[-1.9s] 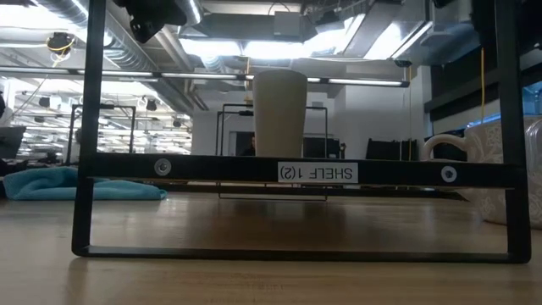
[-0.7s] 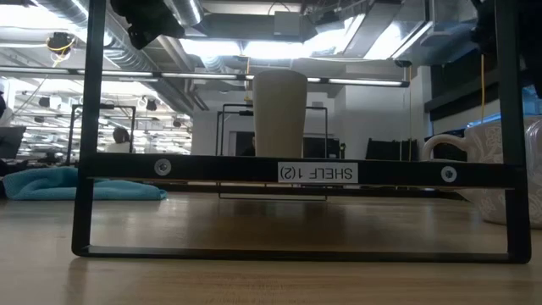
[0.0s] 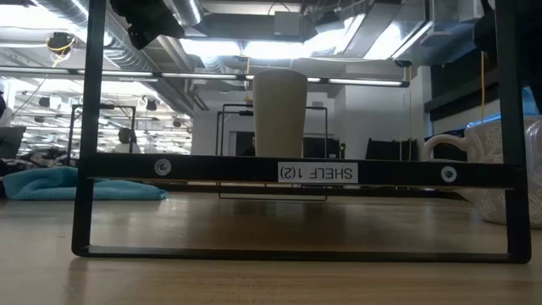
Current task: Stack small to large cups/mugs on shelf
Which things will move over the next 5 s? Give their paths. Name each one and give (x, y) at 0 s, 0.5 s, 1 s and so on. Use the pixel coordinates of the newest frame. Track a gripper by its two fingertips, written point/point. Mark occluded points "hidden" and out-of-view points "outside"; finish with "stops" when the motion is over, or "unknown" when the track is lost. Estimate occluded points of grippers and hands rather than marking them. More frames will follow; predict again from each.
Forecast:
pink floral mug: (501, 171) (501, 171) (501, 171) (497, 171) (485, 171) (471, 160) (448, 139) (415, 105) (384, 89) (352, 78) (326, 73)
robot's right gripper: outside outside outside outside outside (529, 139)/(531, 139) (488, 117)/(490, 117) (432, 85)/(433, 86) (407, 87)/(408, 88) (374, 74)/(375, 76) (351, 81)/(352, 83)

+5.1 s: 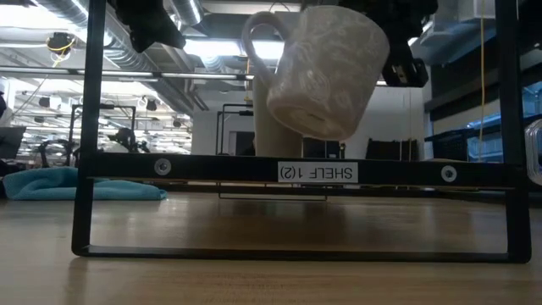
pink floral mug: (321, 73) (308, 86) (305, 84) (303, 95) (302, 106) (299, 114) (293, 114) stops
robot's right gripper: (350, 80)/(351, 81) (338, 90)/(339, 93) (334, 88)/(336, 91) (332, 93)/(334, 96) (330, 91)/(335, 98) (329, 95)/(333, 101) (313, 96)/(317, 103) (348, 95)/(351, 99) (371, 89)/(371, 90) (358, 106)/(358, 106) (354, 117)/(354, 117)

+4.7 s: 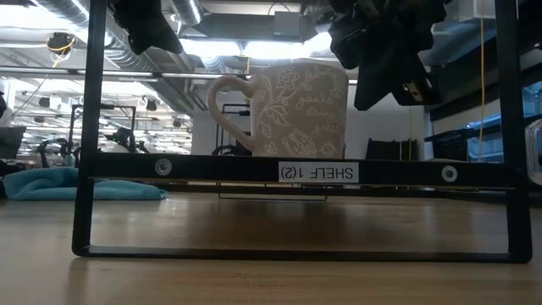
pink floral mug: (290, 114) (289, 114) (288, 114) (288, 114) (284, 113) (281, 113) (278, 112) stops
robot's right gripper: (359, 108)/(359, 108) (349, 120)/(349, 120) (354, 132)/(354, 132) (342, 127)/(343, 127) (338, 122)/(339, 123) (334, 118)/(334, 118) (333, 117)/(334, 118) (333, 116)/(333, 116) (332, 115)/(332, 115) (345, 126)/(349, 130) (372, 78)/(376, 82)

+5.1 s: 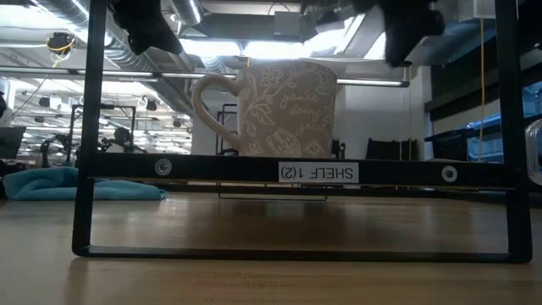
clear glass mug: (540, 157) (540, 157) (540, 157) (540, 157) (540, 157) (540, 157) (540, 157) hidden hidden hidden (428, 53)
robot's right gripper: (388, 65)/(391, 69) outside outside outside outside outside outside outside outside outside (461, 43)/(462, 44)

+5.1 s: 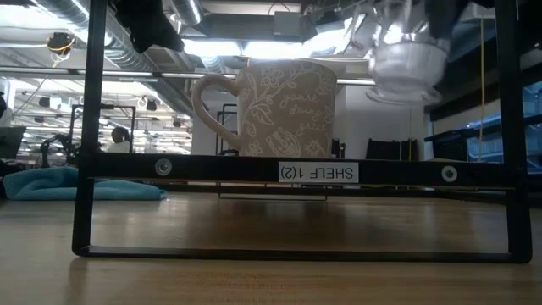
clear glass mug: (409, 44) (387, 24) (355, 18) (345, 8) (325, 5) (301, 7) (286, 19) (281, 29) (279, 33) (280, 37) (283, 37)
robot's left gripper: (183, 49)/(183, 48) (183, 49)/(183, 48) (183, 49)/(183, 48) (183, 49)/(183, 48) (183, 49)/(183, 49) (183, 49)/(183, 48) (179, 40)/(178, 39) outside outside outside (175, 45)/(173, 42)
robot's right gripper: (441, 38)/(442, 38) (419, 9)/(420, 10) (394, 9)/(395, 10) outside outside outside (342, 18)/(343, 19) (332, 27)/(333, 28) (324, 36)/(325, 37) (329, 35)/(330, 36) (335, 34)/(336, 35)

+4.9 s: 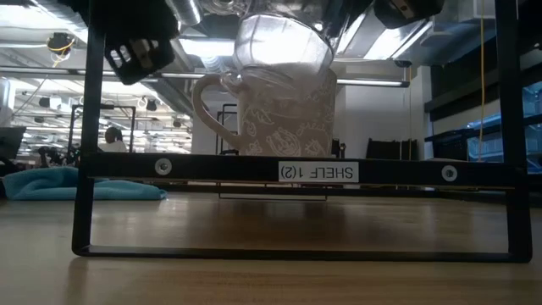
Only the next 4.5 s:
clear glass mug: (282, 36) (286, 41) (285, 49) (284, 65) (285, 80) (285, 80) (284, 79) (284, 79) (286, 79) (295, 80)
robot's left gripper: (172, 35)/(171, 31) (194, 57)/(194, 54) (195, 58)/(194, 55) (200, 60)/(199, 57) (200, 60)/(199, 57) (196, 67)/(195, 64) (157, 25)/(155, 20) (179, 38)/(178, 34) (193, 28)/(191, 24) (204, 35)/(203, 32)
robot's right gripper: (332, 34)/(333, 35) (335, 39)/(337, 42) (332, 38)/(335, 40) (320, 28)/(330, 39) (318, 27)/(330, 38) (319, 27)/(330, 38) (323, 30)/(334, 41) (328, 24)/(339, 36) (329, 23)/(340, 35) (341, 31)/(351, 42)

